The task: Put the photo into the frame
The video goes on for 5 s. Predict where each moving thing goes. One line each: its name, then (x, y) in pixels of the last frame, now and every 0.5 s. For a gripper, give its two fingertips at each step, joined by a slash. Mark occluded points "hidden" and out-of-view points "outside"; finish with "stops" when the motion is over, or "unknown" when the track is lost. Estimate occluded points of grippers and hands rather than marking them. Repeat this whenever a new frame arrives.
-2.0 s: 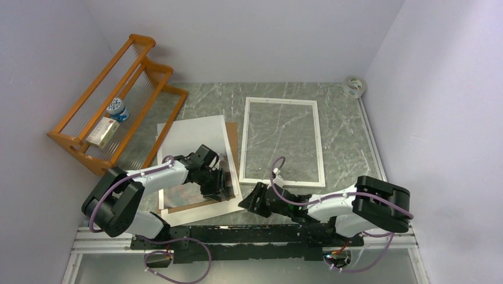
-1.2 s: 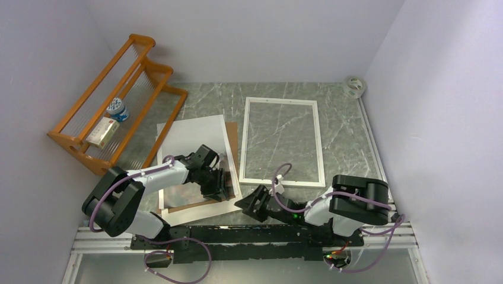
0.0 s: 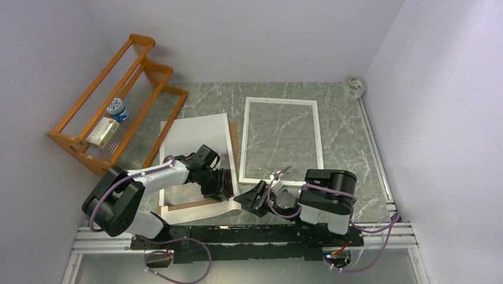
cream mat border: (197, 166) (198, 167) (198, 167) (199, 164) (208, 149) (229, 140) (292, 108) (298, 100) (289, 114) (286, 117) (284, 117)
autumn forest photo with white back: (197, 158) (198, 158) (198, 158) (199, 155) (203, 141) (206, 143) (210, 138) stops
robot's left gripper: (221, 201)/(228, 199) (222, 201)/(228, 199) (222, 201)/(228, 199) (216, 200)/(223, 199) (205, 174)/(216, 172) (198, 171)/(212, 168) (202, 168)/(217, 164) (210, 172)/(225, 169) (196, 178)/(212, 171) (186, 195)/(197, 185) (191, 186)/(199, 180)
robot's right gripper: (233, 199)/(240, 205) (234, 199)/(239, 204) (232, 202)/(235, 204) (231, 199)/(231, 199) (237, 178)/(237, 178) (266, 167)/(266, 167) (301, 147)/(301, 147) (309, 145)/(309, 145) (297, 145)/(297, 145) (293, 146)/(294, 146) (292, 147)/(293, 147)

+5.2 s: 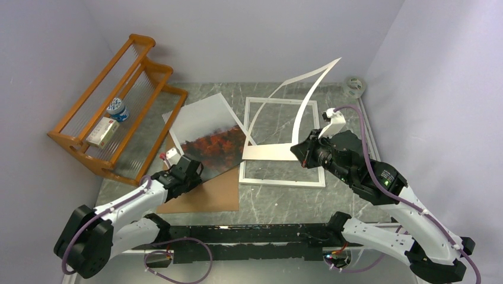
cream mat border: (284, 117) (290, 113) (295, 110) (315, 98) (327, 102) (324, 112) (318, 112) (304, 109) (275, 96) (265, 101) (281, 137)
autumn forest photo with white back: (211, 137) (211, 137) (211, 137) (211, 137) (211, 137) (209, 137) (205, 137) (201, 137) (198, 138) stops
robot's left gripper: (192, 182)/(198, 178) (193, 181)/(193, 181) (186, 178)/(188, 177) (218, 134)/(236, 131) (241, 129)/(260, 130) (238, 134)/(257, 136) (236, 137)/(251, 140) (229, 146)/(236, 148) (213, 144)/(230, 142) (189, 143)/(204, 137) (195, 144)/(210, 138)
robot's right gripper: (292, 147)/(293, 147) (292, 147)/(292, 147) (293, 146)/(293, 146) (313, 130)/(313, 130) (319, 126)/(319, 126) (316, 134)/(316, 134) (314, 137)/(314, 137) (303, 134)/(303, 134) (279, 103)/(279, 103) (288, 134)/(288, 134) (305, 164)/(305, 165)

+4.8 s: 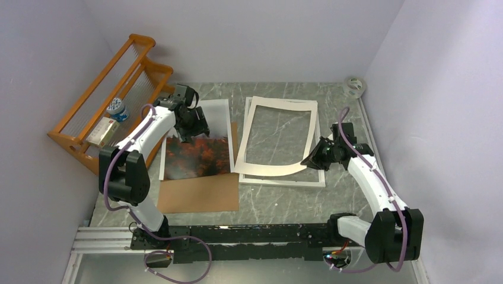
robot's right gripper: (302, 163)/(302, 163) (310, 171)/(310, 171) (314, 168)/(314, 168) (310, 164)/(310, 164) (316, 164)/(317, 164) (317, 163)/(317, 163) (310, 162)/(310, 162) (312, 162)/(312, 162) (312, 163)/(313, 163) (306, 162)/(314, 162) (300, 153)/(319, 158)

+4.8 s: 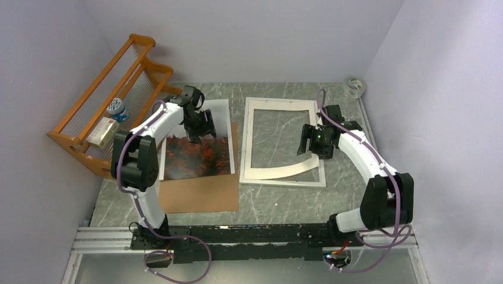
robot's left gripper: (203, 144)/(217, 138) (204, 144)/(217, 138) (209, 146)/(223, 140) (210, 145)/(223, 139) (210, 141)/(223, 136) (204, 145)/(218, 140) (187, 156)/(201, 151) (184, 163)/(196, 159) (186, 167)/(193, 164) (189, 170)/(196, 167) (189, 171)/(196, 168)
robot's right gripper: (299, 153)/(315, 158) (305, 152)/(327, 158) (306, 156)/(315, 160) (305, 163)/(315, 168) (305, 164)/(317, 170) (278, 156)/(290, 159) (227, 154)/(238, 156) (226, 162)/(236, 165) (221, 162)/(233, 166) (211, 159)/(227, 166) (208, 148)/(222, 155)

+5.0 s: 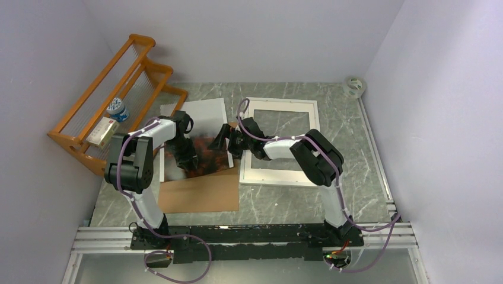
autumn forest photo with white back: (195, 139) (196, 138) (208, 131) (210, 136) (210, 137) (210, 134) (212, 124) (228, 100) (260, 106) (267, 129) (264, 136)
robot's left gripper: (189, 171)/(196, 169) (189, 170)/(197, 166) (190, 126)/(206, 118) (207, 113)/(222, 103) (219, 119)/(230, 111) (223, 116)/(223, 116) (219, 111)/(219, 111) (230, 98)/(230, 98) (247, 95)/(247, 95) (244, 125)/(244, 124) (243, 129)/(245, 127)
robot's right gripper: (208, 148)/(222, 155) (220, 154)/(220, 155) (230, 144)/(230, 144) (236, 150)/(236, 150) (235, 145)/(235, 145) (230, 147)/(241, 142) (226, 135)/(245, 124) (300, 103)/(317, 112) (331, 126)/(345, 140) (330, 133)/(343, 147) (325, 142)/(337, 155)

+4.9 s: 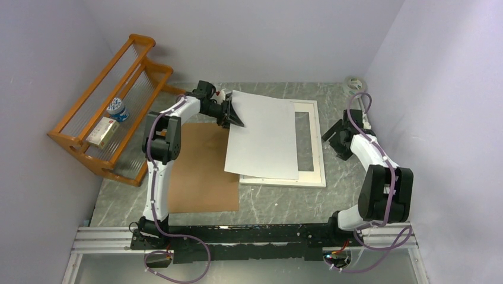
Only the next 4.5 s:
autumn forest photo with white back: (263, 136) (273, 137) (277, 137) (277, 129) (277, 125) (278, 131) (278, 137) (280, 135) (281, 134) (283, 131)
robot's left gripper: (242, 128)/(244, 126) (251, 133)/(253, 131) (260, 135)/(262, 132) (263, 131)/(263, 131) (268, 113)/(268, 113) (258, 128)/(258, 128) (261, 136)/(261, 136) (265, 129)/(265, 129) (270, 130)/(270, 130) (274, 127)/(274, 127)
robot's right gripper: (325, 141)/(338, 154) (322, 150)/(332, 160) stops

